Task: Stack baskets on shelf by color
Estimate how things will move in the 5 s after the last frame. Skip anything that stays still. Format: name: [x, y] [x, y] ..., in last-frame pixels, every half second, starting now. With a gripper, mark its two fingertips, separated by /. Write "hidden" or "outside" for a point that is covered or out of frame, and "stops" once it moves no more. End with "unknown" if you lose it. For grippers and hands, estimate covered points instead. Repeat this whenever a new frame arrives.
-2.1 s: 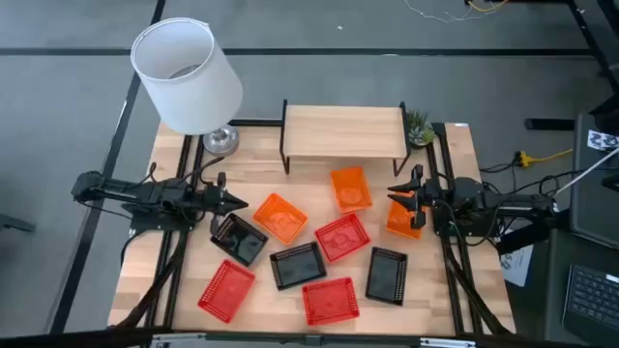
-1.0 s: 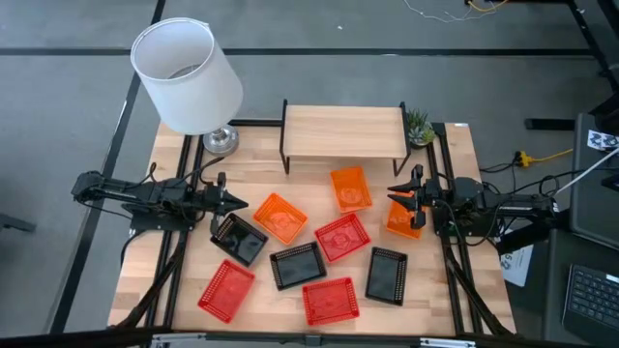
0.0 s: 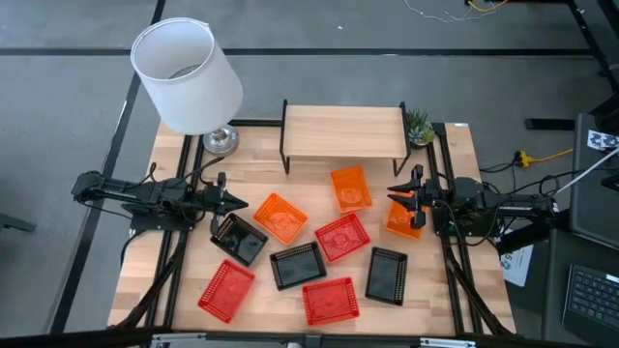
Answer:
robot's left gripper: [248, 205]/[248, 205] [248, 205]/[248, 205] [248, 205]/[248, 205] [248, 205]/[248, 205] [248, 205]/[248, 205] [248, 205]/[248, 205] [246, 200]/[246, 200] [224, 171]/[224, 171] stops
robot's right gripper: [387, 195]/[388, 189] [387, 195]/[388, 189] [387, 195]/[388, 189] [387, 195]/[388, 189] [387, 195]/[388, 189] [387, 195]/[388, 189] [410, 195]/[408, 187] [427, 169]/[427, 162] [408, 179]/[410, 176] [398, 200]/[401, 196] [395, 209]/[394, 203]

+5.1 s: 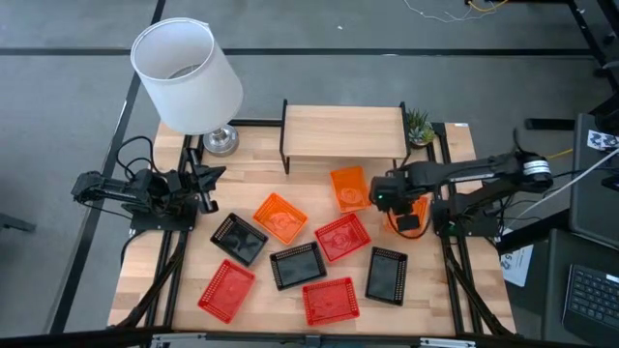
orange plastic basket: [407, 213] [406, 213] [405, 217] [404, 212] [401, 206] [393, 177] [379, 133] [373, 109] [378, 115] [381, 121] [382, 125]
robot's right gripper: [395, 210]/[394, 204] [395, 206]/[392, 200] [392, 211]/[389, 206] [393, 211]/[392, 210] [403, 199]/[403, 198] [388, 162]/[388, 161] [397, 100]/[397, 100] [392, 107]/[393, 107] [396, 115]/[396, 115] [395, 122]/[395, 122] [397, 130]/[399, 129]

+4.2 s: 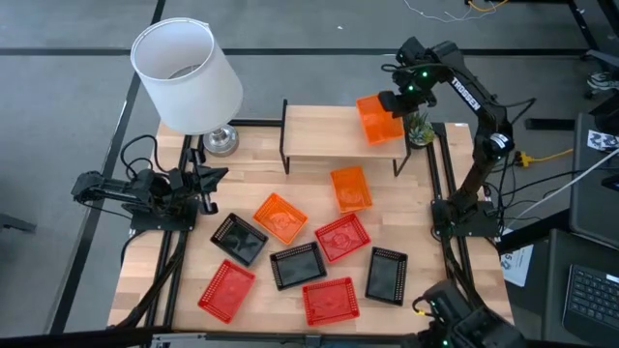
orange plastic basket: [380, 118] [381, 123] [382, 127] [383, 131] [383, 131] [385, 131] stops
robot's right gripper: [393, 118]/[393, 118] [396, 130]/[396, 130] [400, 126]/[403, 126] [384, 125]/[386, 123] [355, 140]/[356, 138] [356, 135]/[356, 134] [362, 124]/[362, 124] [341, 153]/[341, 153] [358, 208]/[358, 208] [368, 216]/[368, 216] [365, 210]/[364, 205]

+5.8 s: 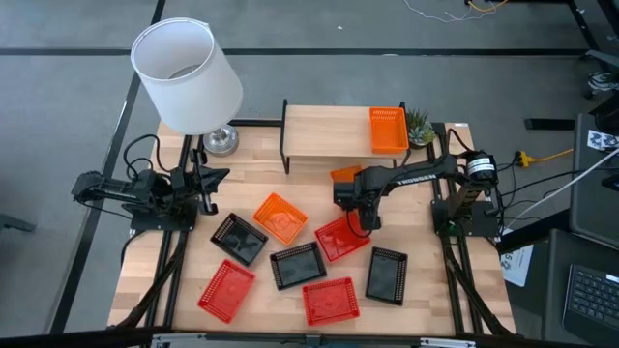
orange plastic basket: [350, 188] [347, 163] [343, 138] [339, 113] [348, 106] [357, 98] [373, 98] [394, 108] [392, 120] [394, 122] [392, 125]
robot's right gripper: [365, 210]/[364, 201] [359, 202]/[359, 201] [355, 200]/[355, 200] [357, 137]/[357, 136] [360, 145]/[360, 145] [360, 137]/[360, 136] [379, 119]/[379, 119] [407, 138]/[407, 138] [403, 142]/[403, 142] stops

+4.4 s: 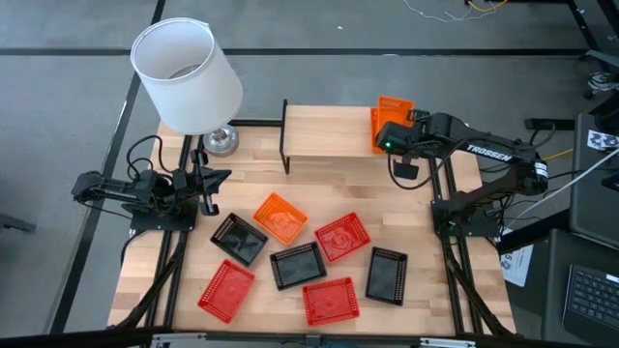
orange plastic basket: [280, 217] [280, 217] [280, 217] [280, 217] [280, 217] [280, 217] [280, 217] [281, 218] [283, 217] [285, 210] [296, 192]
robot's right gripper: [404, 145]/[404, 142] [403, 146]/[405, 140] [398, 141]/[401, 132] [352, 156]/[352, 148] [313, 189]/[311, 180] [300, 224]/[296, 216] [300, 232]/[296, 225] [304, 229]/[300, 222] [304, 227]/[301, 222] [305, 223]/[305, 222] [310, 217]/[309, 217]

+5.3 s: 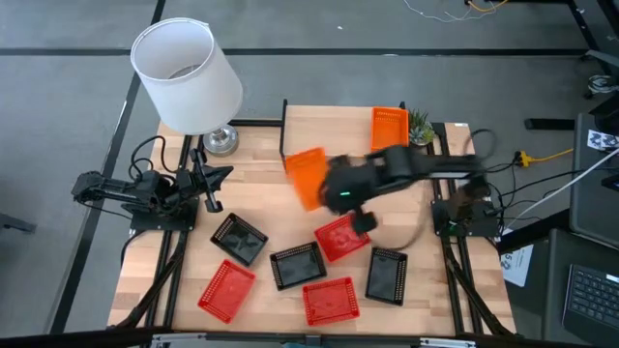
orange plastic basket: [311, 178] [356, 142] [392, 113] [392, 114] [393, 116] [393, 120] [392, 124] stops
robot's left gripper: [232, 167]/[232, 167] [227, 163]/[227, 163] [222, 160]/[222, 160] stops
robot's right gripper: [335, 200]/[335, 200] [376, 162]/[376, 162] [392, 143]/[392, 143] [397, 140]/[397, 140] [399, 142]/[399, 142] [400, 146]/[400, 146] [402, 145]/[403, 142] [401, 149]/[402, 142] [391, 160]/[392, 153] [395, 159]/[396, 153] [396, 156]/[398, 150]

